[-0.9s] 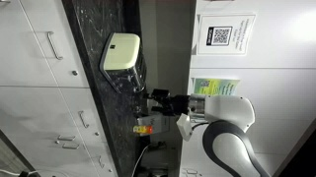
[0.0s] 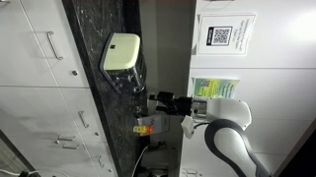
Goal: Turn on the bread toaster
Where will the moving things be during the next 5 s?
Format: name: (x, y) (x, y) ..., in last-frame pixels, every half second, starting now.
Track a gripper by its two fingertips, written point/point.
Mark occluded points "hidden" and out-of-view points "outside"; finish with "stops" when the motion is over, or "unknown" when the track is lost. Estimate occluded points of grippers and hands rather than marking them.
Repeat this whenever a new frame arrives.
black toaster lever: (133, 79) (133, 79) (133, 79) (133, 79) (133, 79) (133, 79) (133, 79) (133, 79) (131, 79) (126, 78) (122, 78)
gripper: (157, 107)/(151, 97) (159, 99)/(155, 94) (154, 95)/(151, 91) (155, 93)/(152, 89) (151, 89)/(150, 87) (148, 86)/(148, 86) (142, 85)/(142, 84) (135, 83)/(135, 83) (131, 80)/(131, 80) (127, 79)/(127, 79) (123, 79)/(123, 79)

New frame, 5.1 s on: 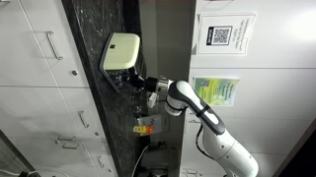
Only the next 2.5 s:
gripper: (123, 79)/(123, 79) (122, 79)/(122, 79) (121, 79)/(121, 79) (120, 79)/(120, 79) (120, 75)/(119, 75) (123, 68)/(123, 68)

